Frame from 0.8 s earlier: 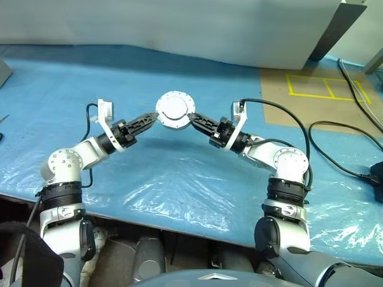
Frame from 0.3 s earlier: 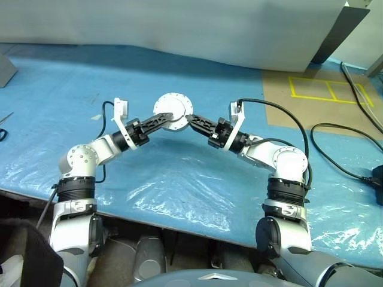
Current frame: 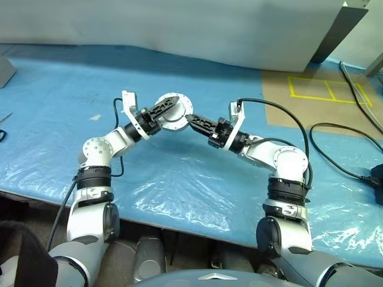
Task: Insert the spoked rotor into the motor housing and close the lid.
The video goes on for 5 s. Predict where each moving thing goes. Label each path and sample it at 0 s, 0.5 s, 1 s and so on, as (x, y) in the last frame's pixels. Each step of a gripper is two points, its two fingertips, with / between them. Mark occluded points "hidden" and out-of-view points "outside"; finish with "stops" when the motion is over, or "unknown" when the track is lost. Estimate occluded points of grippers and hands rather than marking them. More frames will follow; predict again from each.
round silver motor housing: (174, 112) (173, 112) (173, 112) (141, 105) (135, 118) (121, 121) (116, 123) stops
left gripper: (179, 97)/(175, 106) (182, 103)/(177, 112) (182, 105)/(178, 112) (149, 98)/(146, 105) (142, 112)/(139, 118) (130, 111)/(128, 117) (87, 117)/(86, 123) (133, 95)/(126, 95) (183, 123)/(173, 111) (198, 141)/(188, 124) (197, 141)/(187, 125)
right gripper: (185, 116)/(189, 123) (185, 115)/(189, 123) (185, 110)/(190, 121) (187, 107)/(192, 118) (184, 111)/(188, 119) (184, 114)/(188, 121) (183, 115)/(187, 122) (196, 113)/(200, 120) (210, 122)/(219, 122) (214, 126)/(225, 122) (211, 127)/(222, 123)

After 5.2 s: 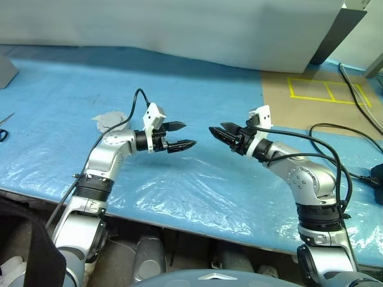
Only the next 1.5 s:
left gripper: (196, 142)/(187, 125) (196, 140)/(186, 123) (195, 137)/(185, 120) (194, 135)/(184, 118)

